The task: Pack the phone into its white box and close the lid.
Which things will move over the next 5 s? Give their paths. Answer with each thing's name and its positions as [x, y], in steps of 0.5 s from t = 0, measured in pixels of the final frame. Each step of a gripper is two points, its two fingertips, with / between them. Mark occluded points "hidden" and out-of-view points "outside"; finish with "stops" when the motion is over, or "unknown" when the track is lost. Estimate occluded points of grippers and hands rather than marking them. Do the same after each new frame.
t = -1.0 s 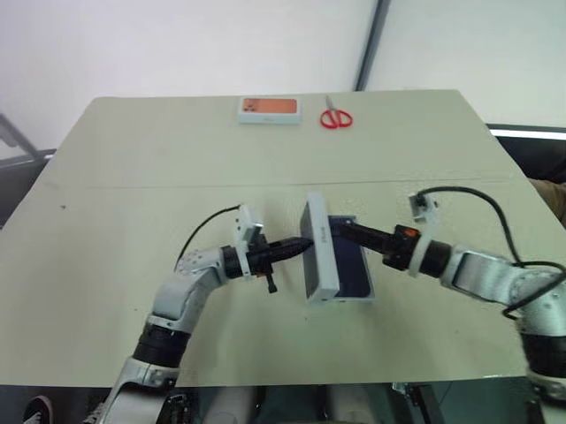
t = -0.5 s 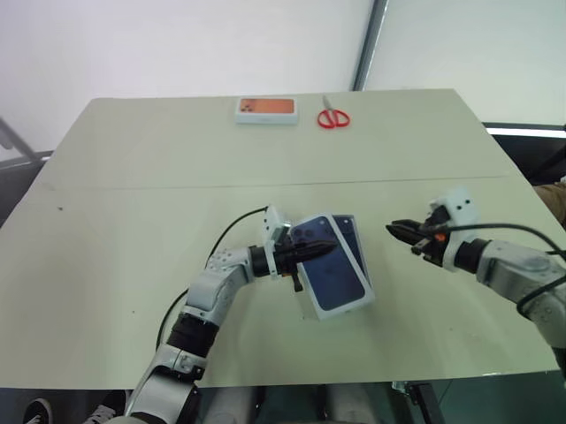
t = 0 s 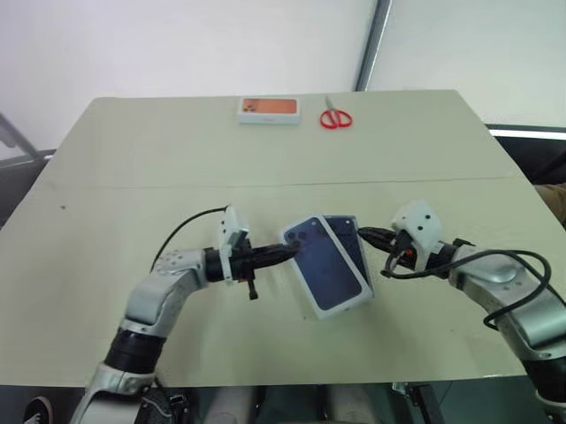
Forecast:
white box lid with blue phone picture: [326, 265] [328, 265] [333, 262] [344, 257] [347, 256] [350, 255] [351, 257] [348, 258] [351, 259] [355, 258] [355, 259]
left gripper: [300, 250]/[298, 247] [284, 273]/[282, 271] [303, 266]/[301, 263] [312, 254]/[311, 252] [314, 250]/[312, 247] [315, 245]/[313, 242] [321, 225]/[319, 222] [333, 257]/[331, 254] [321, 264]/[319, 260] [307, 252]/[302, 242] [249, 260]/[237, 238]
right gripper: [357, 231]/[359, 229] [345, 236]/[347, 234] [348, 238]/[350, 236] [363, 238]/[365, 236] [368, 242]/[370, 240] [372, 246]/[374, 244] [374, 237]/[375, 234] [362, 260]/[364, 257] [363, 262]/[365, 259] [363, 249]/[367, 242] [376, 260]/[386, 236]

